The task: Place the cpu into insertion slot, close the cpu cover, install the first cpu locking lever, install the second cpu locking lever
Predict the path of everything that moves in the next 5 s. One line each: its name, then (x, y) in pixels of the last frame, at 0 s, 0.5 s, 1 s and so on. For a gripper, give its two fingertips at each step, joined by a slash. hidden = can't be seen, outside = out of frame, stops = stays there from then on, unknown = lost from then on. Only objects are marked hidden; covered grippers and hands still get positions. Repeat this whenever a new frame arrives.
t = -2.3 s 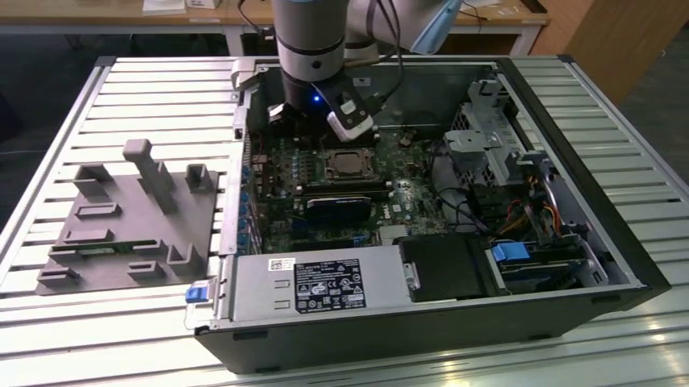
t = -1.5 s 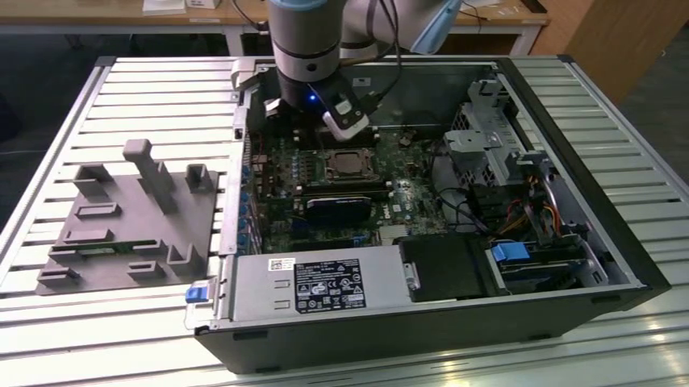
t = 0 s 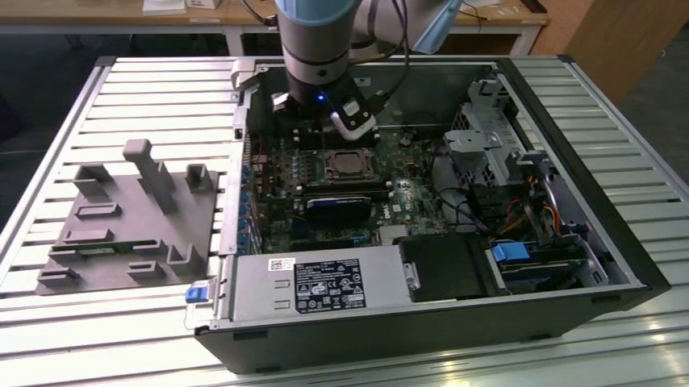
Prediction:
first metal cpu locking lever: (324, 137) (331, 138) (337, 140) stops
gripper: (318, 131)/(318, 131) (331, 131)/(331, 131) (340, 130)/(340, 130) (341, 132)/(341, 132) (344, 134)/(344, 134) (347, 136)/(346, 136) stops

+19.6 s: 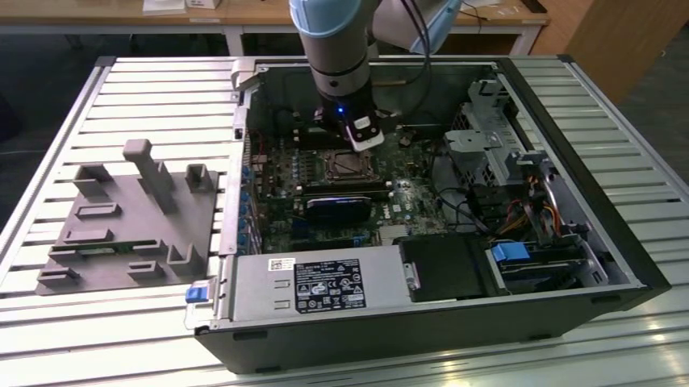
gripper: (358, 150)/(358, 150) (358, 147)/(358, 147) (359, 149)/(359, 148) (360, 153)/(360, 153) (360, 153)/(360, 153) (356, 155)/(356, 155) (354, 157)/(353, 157) (353, 160)/(353, 160) stops

